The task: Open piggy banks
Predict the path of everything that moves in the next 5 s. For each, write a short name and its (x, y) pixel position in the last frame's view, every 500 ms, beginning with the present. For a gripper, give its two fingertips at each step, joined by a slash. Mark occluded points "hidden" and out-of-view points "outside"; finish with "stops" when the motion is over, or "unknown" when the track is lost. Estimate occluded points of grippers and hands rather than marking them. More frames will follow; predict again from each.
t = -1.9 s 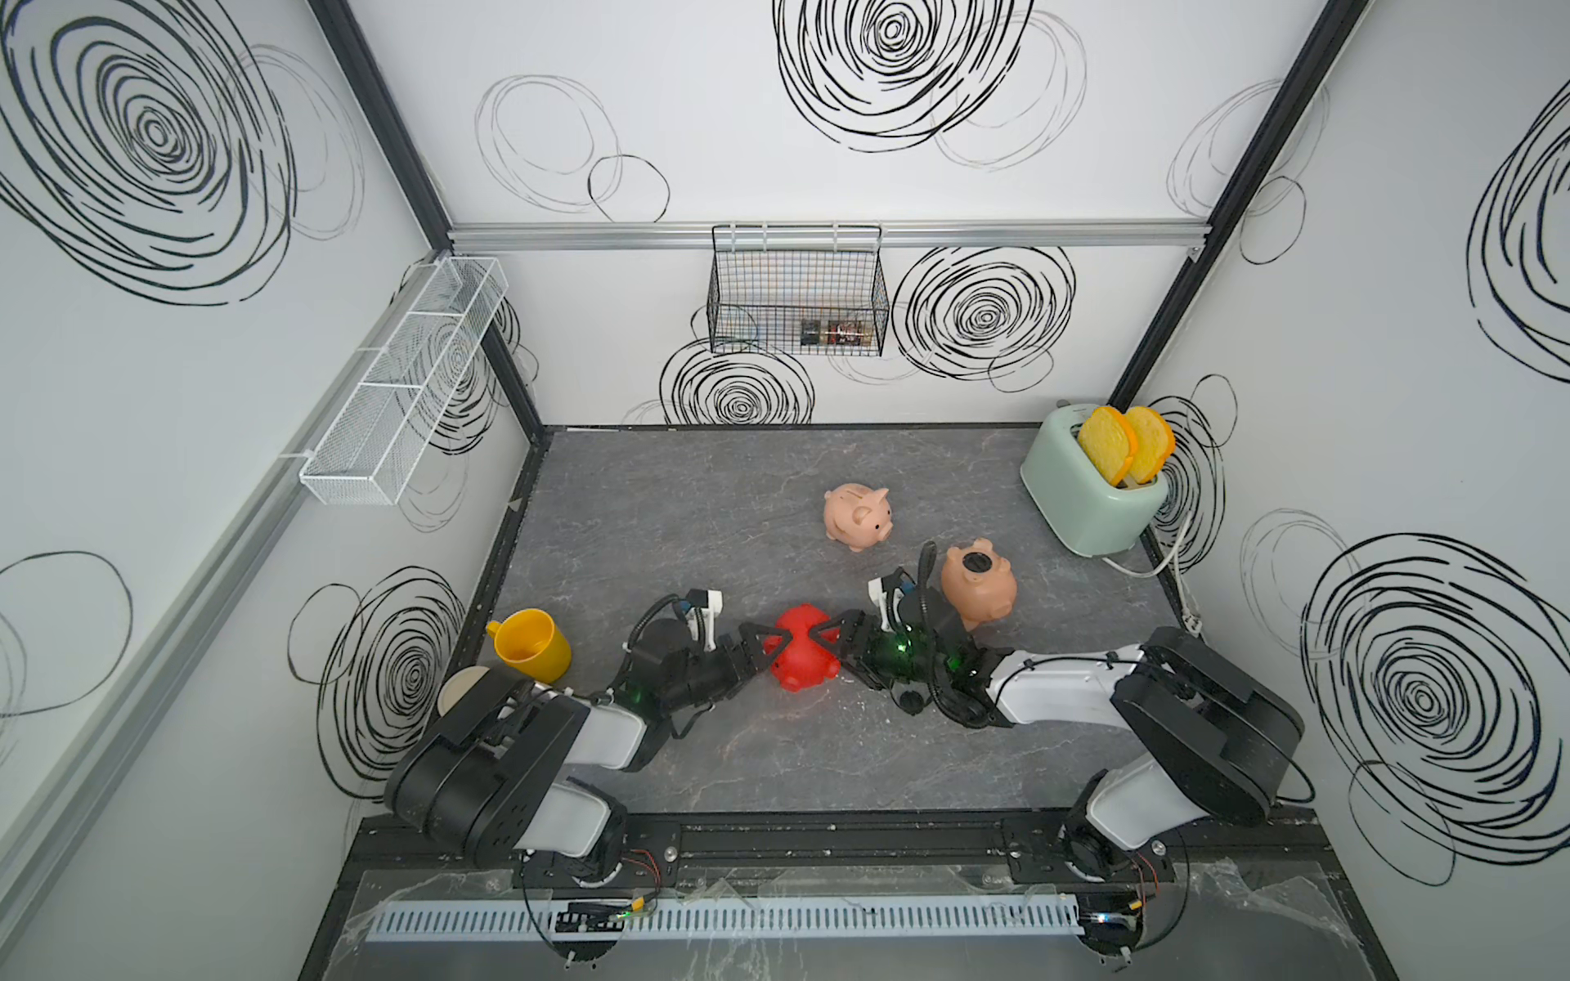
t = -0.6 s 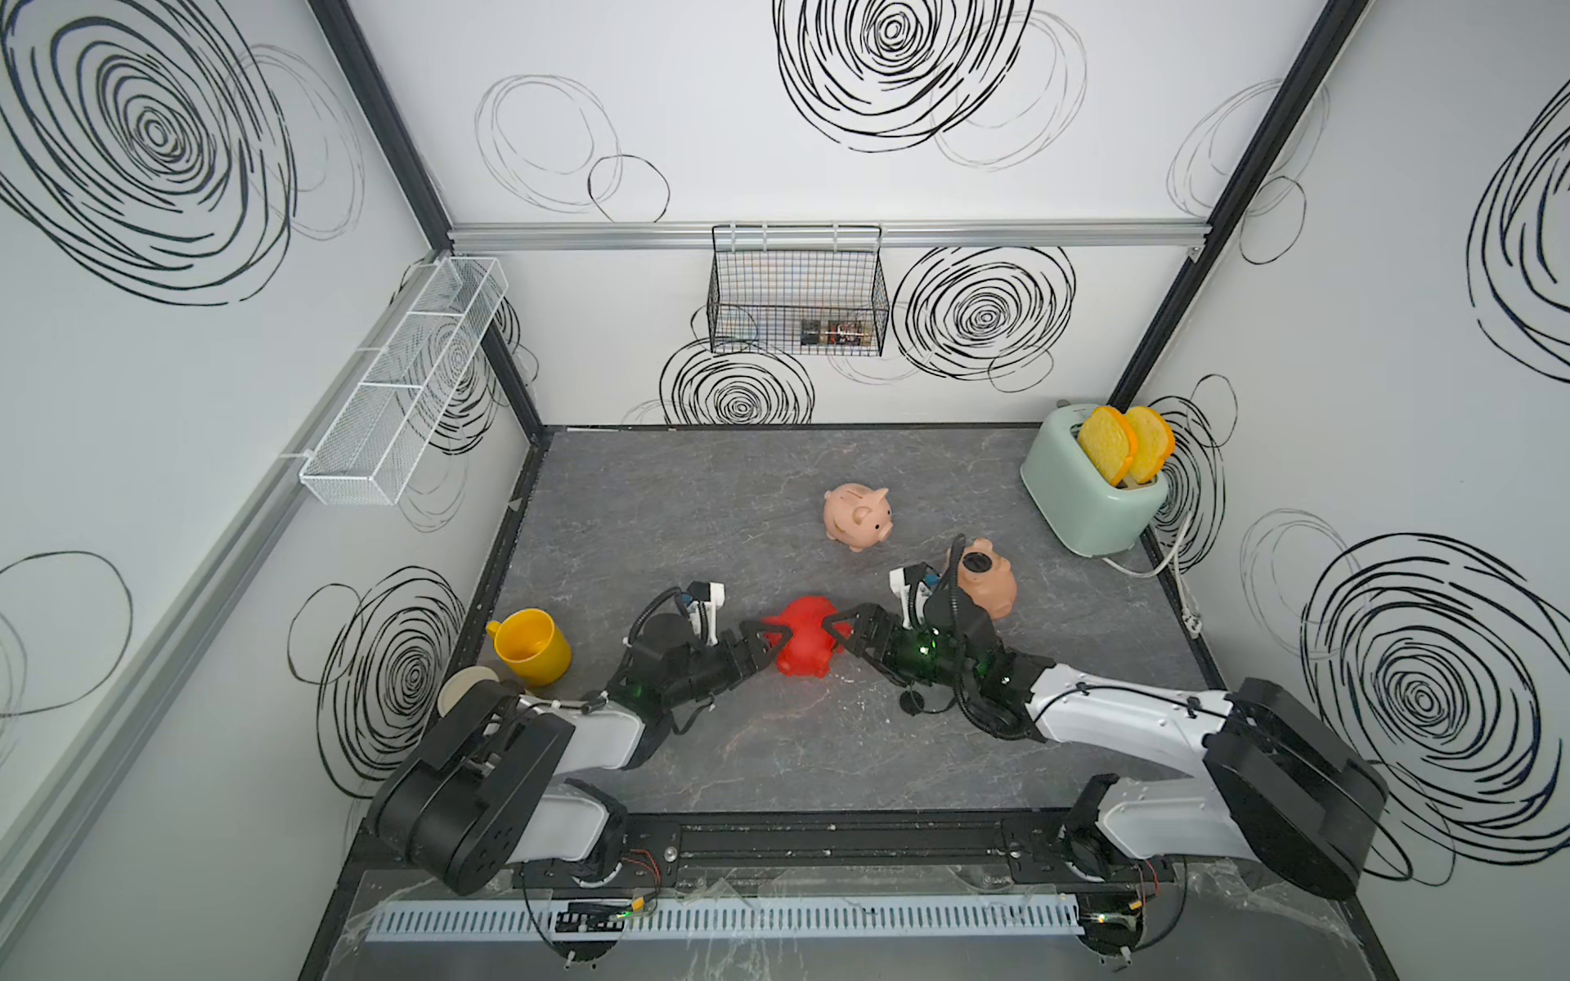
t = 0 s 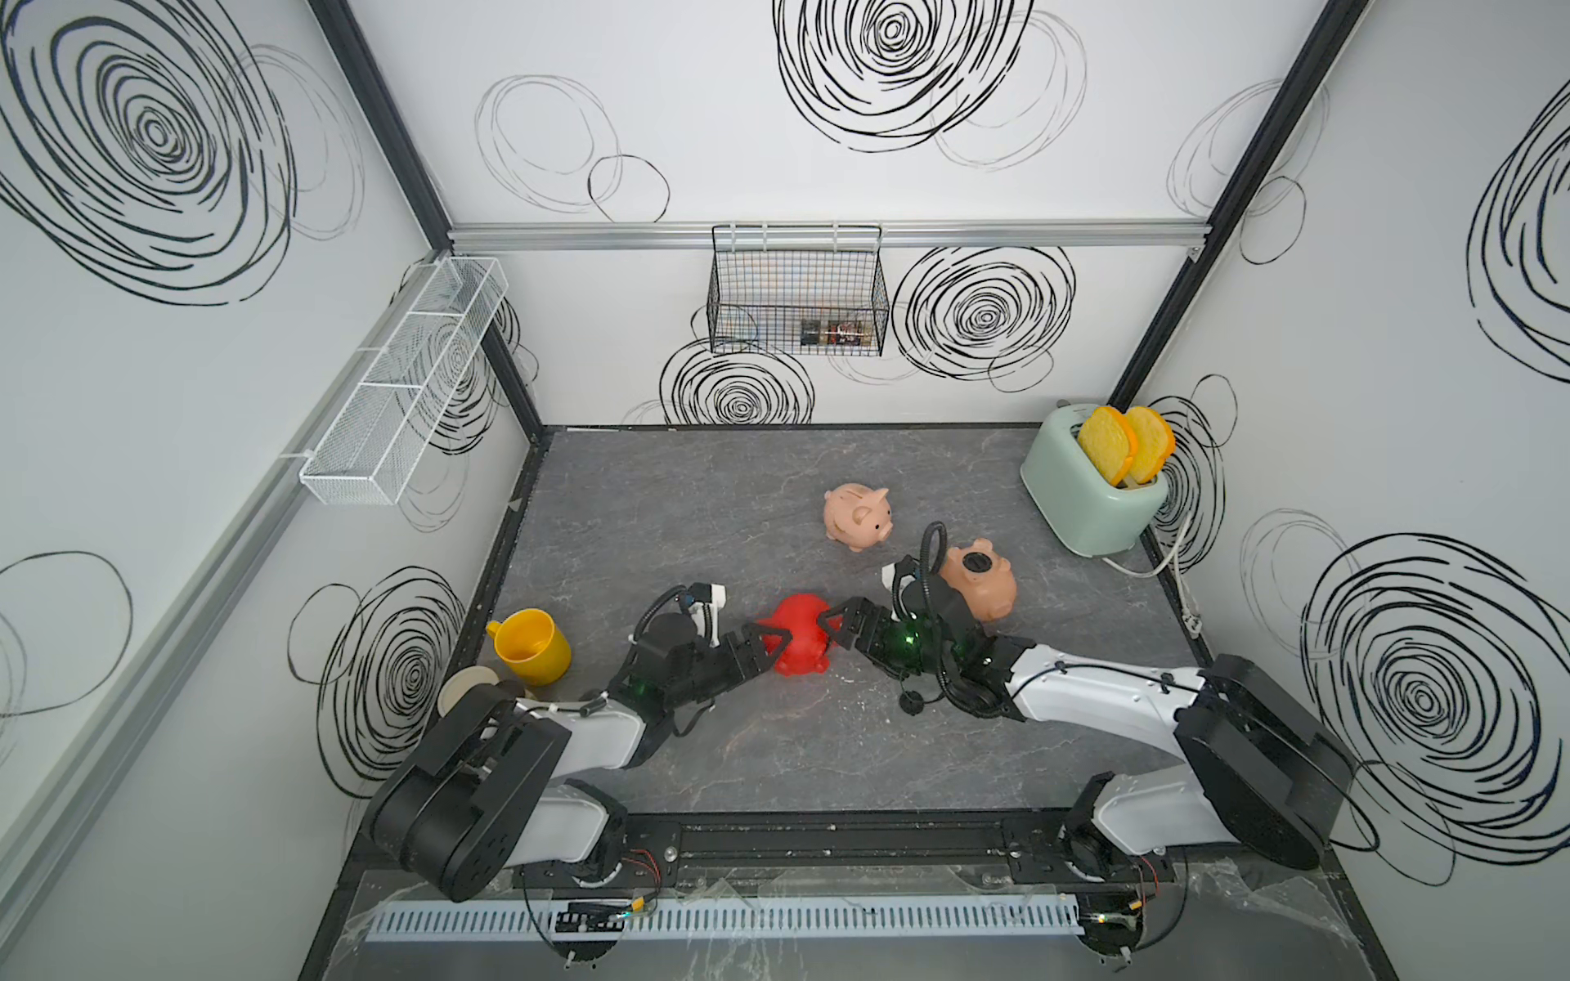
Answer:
left gripper: (780, 625)/(790, 635) (784, 629)/(796, 641) (783, 627)/(795, 639) (773, 621)/(786, 631) (773, 618)/(783, 628) (778, 613)/(790, 623) (781, 610)/(790, 620) (782, 606)/(792, 616) (782, 604)/(791, 615) (779, 593)/(786, 614) (775, 582)/(782, 612)
right gripper: (822, 618)/(836, 638) (807, 612)/(828, 634) (801, 611)/(823, 631) (809, 615)/(831, 637) (814, 618)/(836, 640) (815, 618)/(836, 640) (815, 618)/(836, 640) (817, 616)/(836, 640) (820, 614)/(841, 640) (838, 607)/(862, 639) (856, 599)/(883, 638)

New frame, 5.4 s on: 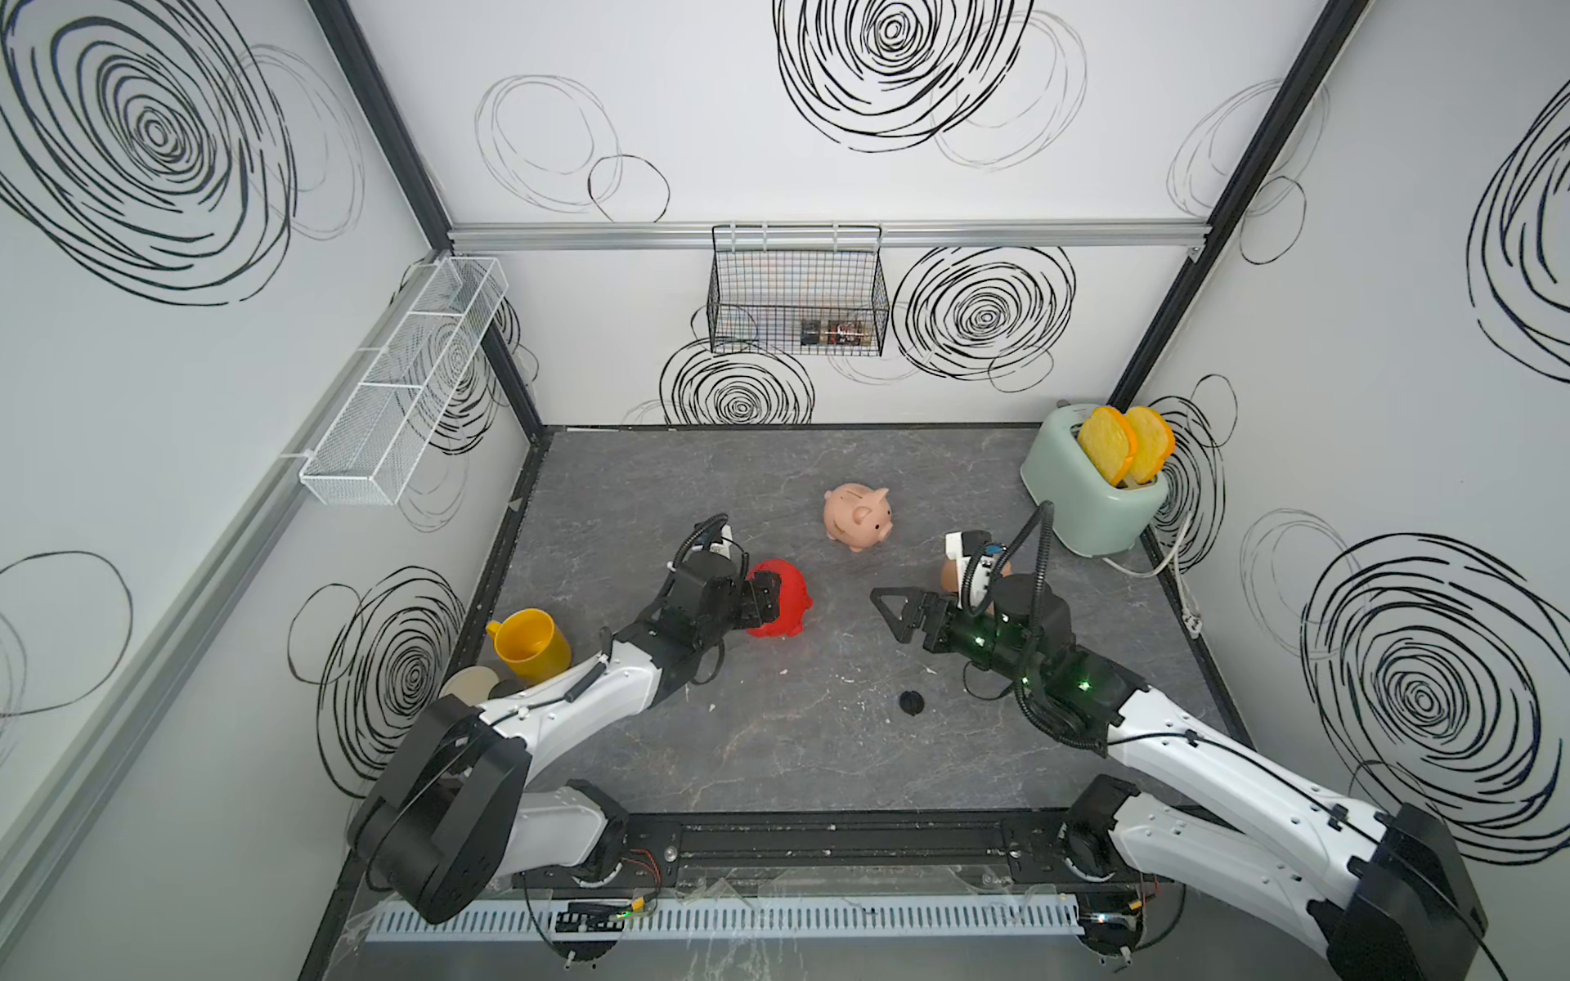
red piggy bank: (775, 598) (749, 571) (724, 538) (720, 507) (726, 497) stops
left gripper: (773, 574)/(778, 611) (752, 544)/(764, 579) (730, 509)/(750, 542) (717, 479)/(749, 508) (720, 473)/(756, 500) (727, 475)/(764, 504) (729, 480)/(763, 511) (733, 481)/(765, 513) (734, 483)/(765, 515) (722, 489)/(740, 521) (770, 579)/(769, 618)
right gripper: (871, 594)/(900, 638) (889, 591)/(921, 642) (904, 590)/(939, 648) (905, 598)/(944, 657) (907, 602)/(946, 661) (908, 603)/(947, 662) (910, 603)/(947, 660) (912, 605)/(949, 662) (915, 606)/(949, 660) (902, 586)/(924, 627) (887, 584)/(903, 617)

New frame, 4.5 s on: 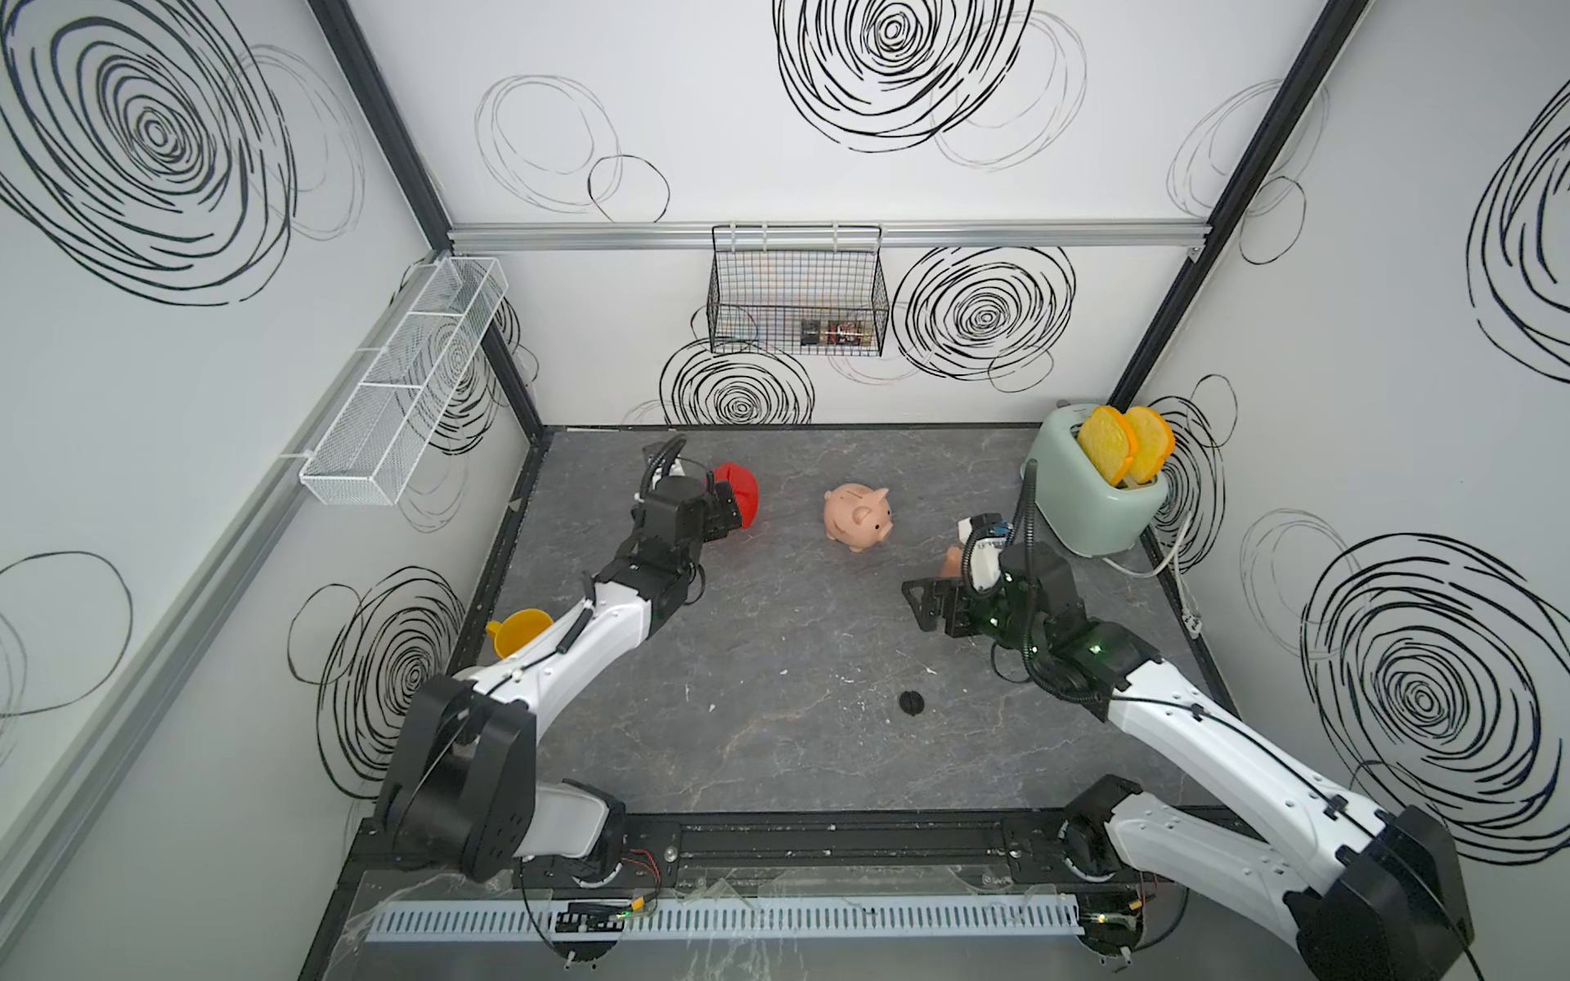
black round plug: (910, 701) (910, 701) (910, 701) (910, 701) (910, 701) (910, 701) (910, 701) (876, 665) (811, 604) (766, 571) (742, 560)
left gripper: (719, 483)/(738, 515) (767, 573)/(767, 612) (810, 660)/(795, 703) (832, 704)/(810, 750) (835, 706)/(811, 753) (831, 699)/(809, 746) (827, 692)/(807, 739) (789, 647)/(778, 692) (742, 599)/(739, 643) (709, 566)/(708, 603) (704, 553)/(702, 587)
right gripper: (903, 586)/(925, 628) (888, 584)/(905, 618) (888, 635)/(903, 667) (891, 682)/(906, 716) (888, 685)/(902, 719) (888, 687)/(900, 719) (888, 689)/(898, 719) (862, 655)/(873, 686) (803, 598)/(817, 630) (758, 566)/(771, 596) (735, 555)/(745, 582)

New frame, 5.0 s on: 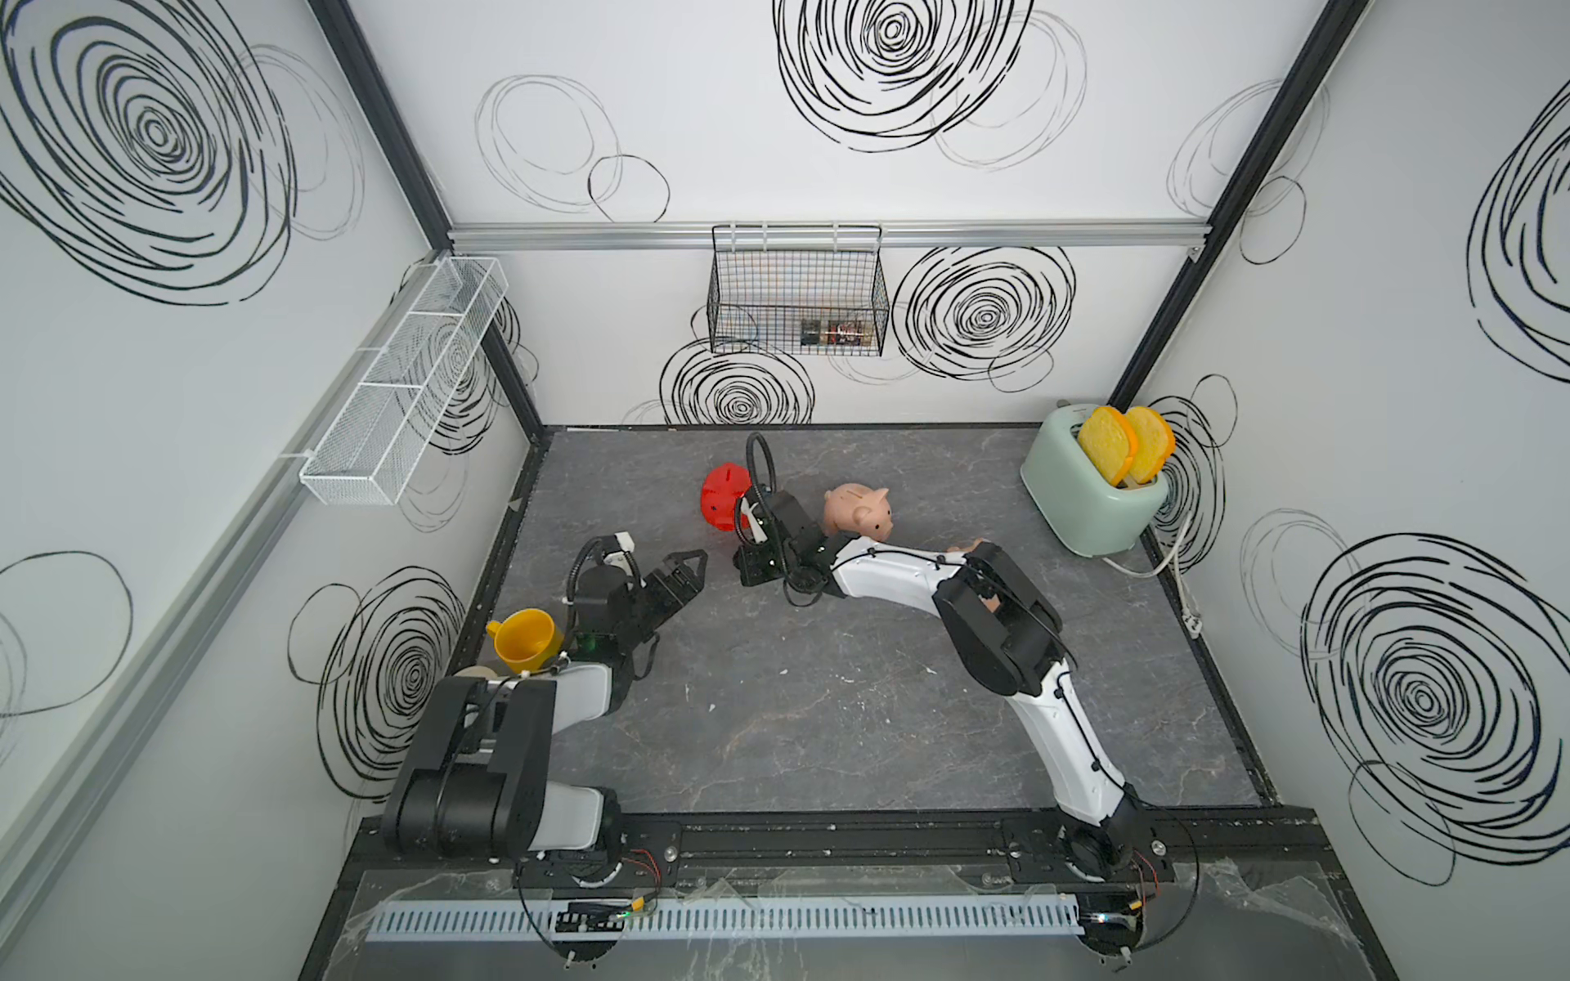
light pink piggy bank: (856, 515) (856, 515) (856, 515) (856, 515) (856, 515) (856, 515) (856, 515) (856, 515) (850, 523) (847, 552) (836, 608)
left gripper: (704, 552)/(702, 586) (705, 550)/(700, 583) (706, 550)/(699, 581) (706, 552)/(699, 581) (705, 549)/(699, 580) (748, 547)/(742, 585) (818, 537)/(809, 576) (853, 517)/(843, 554) (842, 532)/(835, 565) (819, 557)/(810, 593) (807, 611)/(793, 649)
right gripper: (734, 554)/(743, 581) (727, 546)/(736, 574) (721, 540)/(731, 569) (721, 540)/(731, 569) (725, 540)/(735, 570) (800, 520)/(810, 555) (871, 482)/(881, 514) (871, 472)/(883, 496) (852, 485)/(870, 505) (843, 516)/(861, 537) (834, 577)/(851, 603)

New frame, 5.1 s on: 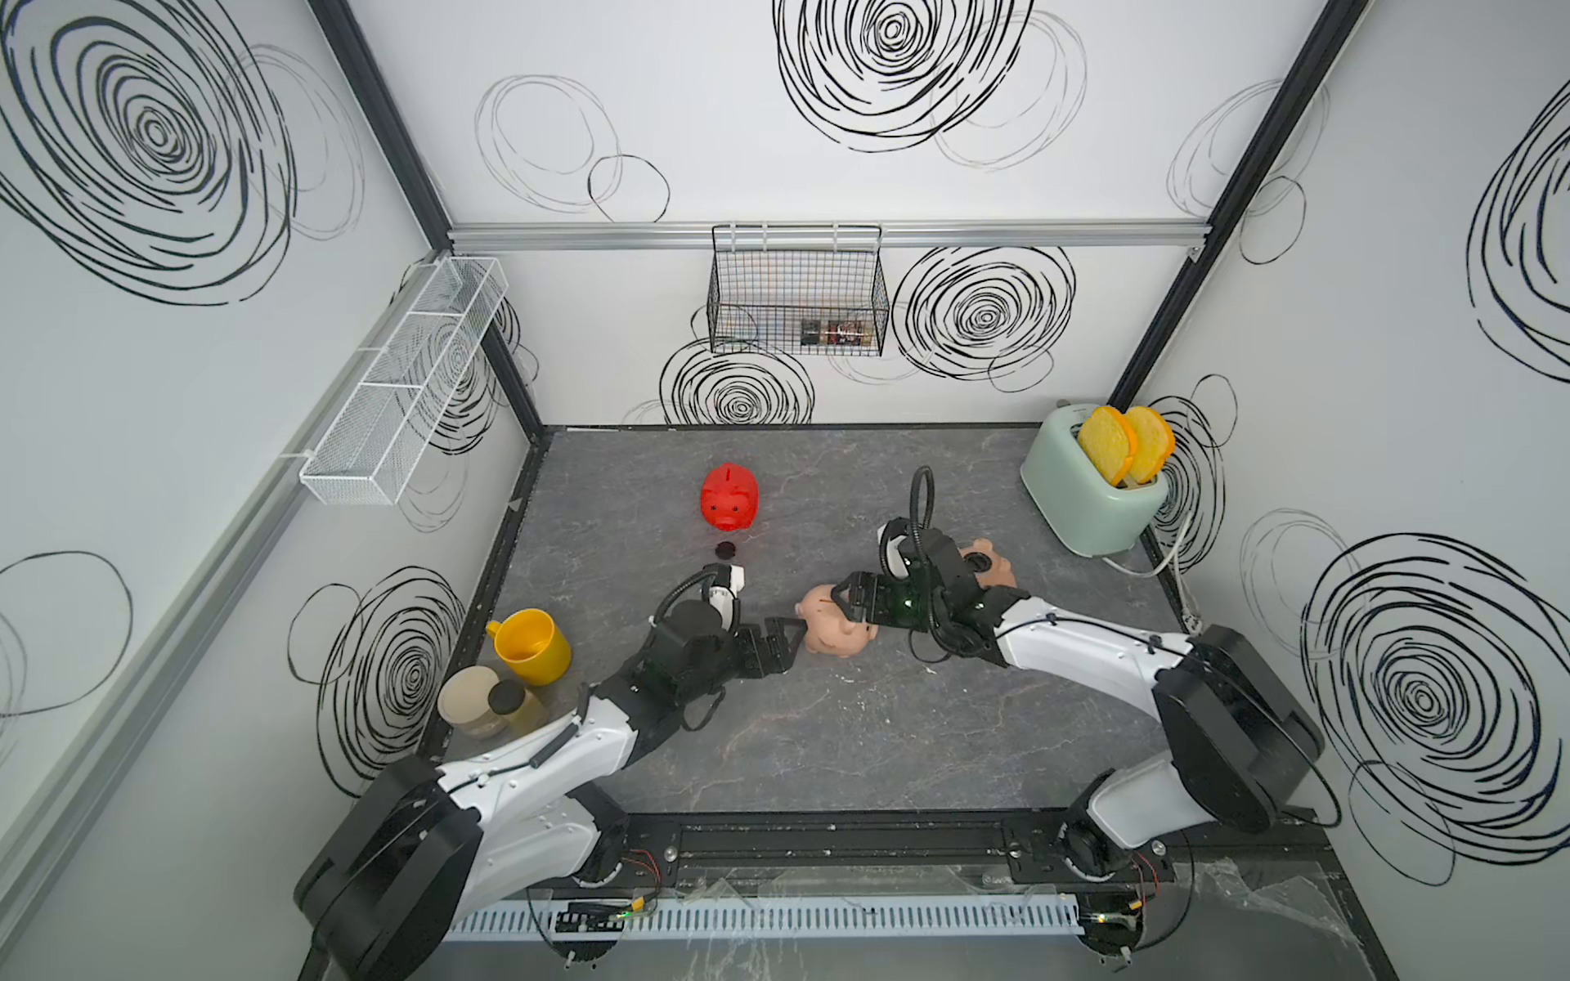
light pink piggy bank: (834, 620) (835, 619) (836, 618) (831, 616) (831, 613) (828, 606) (824, 601) (824, 601) (795, 620) stops
left gripper: (805, 623)/(790, 662) (808, 635)/(799, 673) (812, 647)/(807, 684) (807, 635)/(805, 674) (794, 624)/(797, 665) (784, 616)/(786, 656) (795, 594)/(788, 635) (805, 586)/(797, 628) (797, 581)/(792, 623) (816, 574)/(815, 623) (839, 589)/(834, 638)
right gripper: (832, 591)/(849, 618) (856, 586)/(868, 613) (881, 581)/(888, 608) (875, 595)/(883, 624) (872, 614)/(881, 646) (878, 608)/(888, 640) (876, 569)/(886, 594) (851, 567)/(861, 594) (824, 606)/(844, 630) (870, 603)/(892, 633) (885, 605)/(907, 636)

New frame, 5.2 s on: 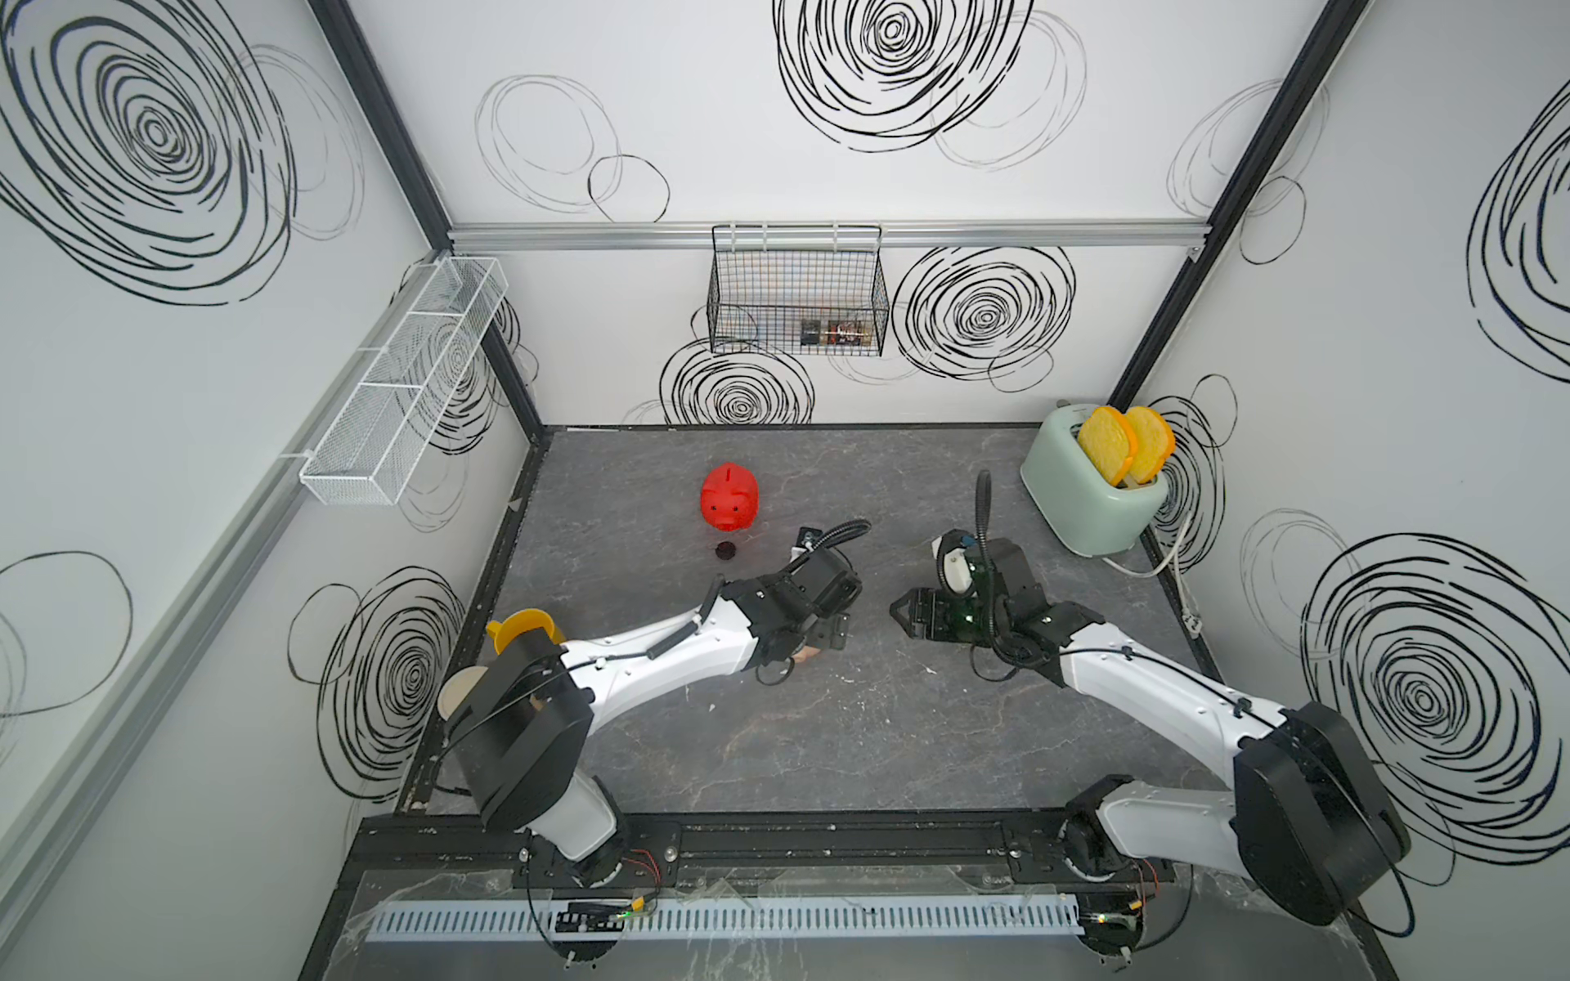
light pink piggy bank: (795, 623) (795, 623) hidden (792, 625) (822, 629) (842, 635) (848, 638) (838, 638) (827, 638) stops
left gripper: (849, 596)/(841, 645) (849, 603)/(839, 650) (839, 607)/(831, 654) (831, 608)/(825, 655) (825, 612)/(832, 635) (832, 621)/(842, 635) (835, 628)/(845, 638) (822, 625)/(832, 635) (807, 622)/(817, 631) stops
right gripper: (891, 606)/(913, 638) (891, 608)/(913, 638) (891, 612)/(915, 644) (894, 613)/(919, 647) (891, 603)/(922, 644) (893, 608)/(927, 651) (889, 616)/(926, 657) (883, 620)/(917, 661) (877, 627)/(908, 665) (871, 633)/(898, 670) (863, 635)/(880, 671)

